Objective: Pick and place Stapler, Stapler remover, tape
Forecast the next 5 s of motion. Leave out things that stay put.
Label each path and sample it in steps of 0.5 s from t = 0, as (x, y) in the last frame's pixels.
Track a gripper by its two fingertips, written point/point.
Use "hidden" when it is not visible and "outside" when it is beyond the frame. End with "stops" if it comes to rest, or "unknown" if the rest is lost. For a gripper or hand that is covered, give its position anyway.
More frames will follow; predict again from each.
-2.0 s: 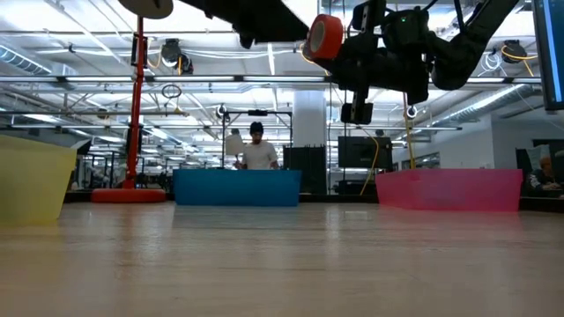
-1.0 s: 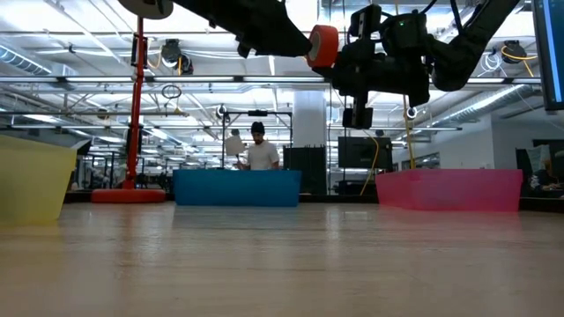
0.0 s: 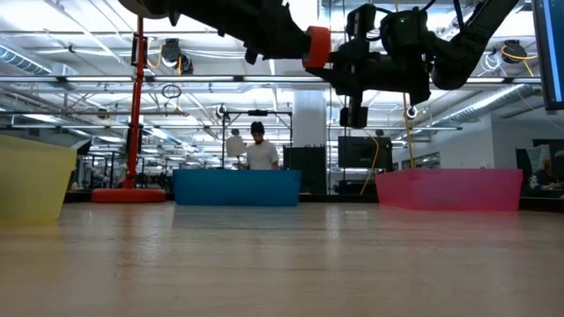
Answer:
red tape roll: (316, 47) (288, 78) (266, 113) (270, 152) (273, 167) (274, 171) (274, 176) hidden hidden hidden hidden
robot's left gripper: (312, 51)/(317, 46) (293, 76)/(294, 75) (261, 117)/(263, 116) (267, 152)/(268, 152) (267, 171)/(269, 170) (268, 176)/(270, 175) (269, 186)/(273, 185) (267, 188)/(275, 186) (238, 139)/(249, 133) (208, 65)/(215, 50) (166, 40)/(168, 18)
robot's right gripper: (307, 62)/(307, 66) (306, 59)/(306, 76) (305, 55)/(303, 75) (314, 15)/(307, 33) (357, 1)/(347, 17) (381, 57)/(379, 69) (390, 51)/(388, 63) (390, 52)/(388, 64) (390, 52)/(388, 64) (391, 49)/(389, 60) (402, 54)/(401, 65)

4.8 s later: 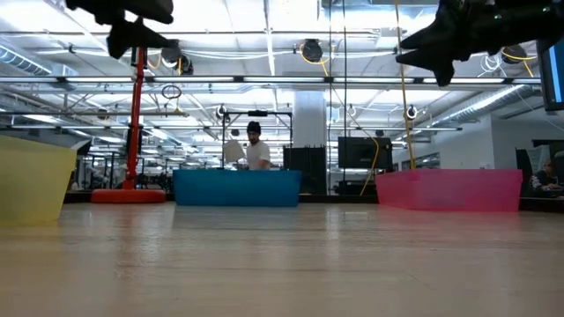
robot's left gripper: (177, 44)/(178, 22) (155, 46)/(155, 24) (131, 61)/(127, 39) (126, 94)/(124, 74) (133, 66)/(125, 46) (143, 83)/(133, 63) (141, 83)/(128, 62) (142, 78)/(128, 57) stops
robot's right gripper: (397, 47)/(396, 60) (415, 51)/(414, 63) (441, 34)/(438, 47) (432, 73)/(430, 85) (444, 79)/(441, 90) (434, 105)/(433, 115) (435, 115)/(434, 125) (444, 114)/(439, 123) stops

